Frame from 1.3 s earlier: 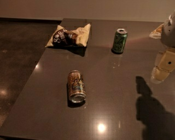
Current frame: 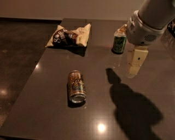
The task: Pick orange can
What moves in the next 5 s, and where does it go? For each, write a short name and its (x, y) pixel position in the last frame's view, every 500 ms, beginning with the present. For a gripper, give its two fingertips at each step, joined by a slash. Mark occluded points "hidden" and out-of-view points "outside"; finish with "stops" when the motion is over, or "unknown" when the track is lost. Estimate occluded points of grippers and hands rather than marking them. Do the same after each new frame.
orange can: (77, 87) (77, 87) (77, 87) (77, 87) (77, 87) (77, 87) (77, 87) (78, 88) (81, 81) (86, 72) (91, 62)
robot gripper: (114, 35)/(130, 77) (95, 41)/(121, 81) (80, 49)/(114, 84) (70, 58)/(109, 86) (64, 66)/(107, 89) (58, 75)/(104, 91) (60, 83)/(95, 94) (66, 86)/(90, 94) (71, 80)/(91, 88) (76, 69)/(94, 80) (82, 58)/(98, 71)

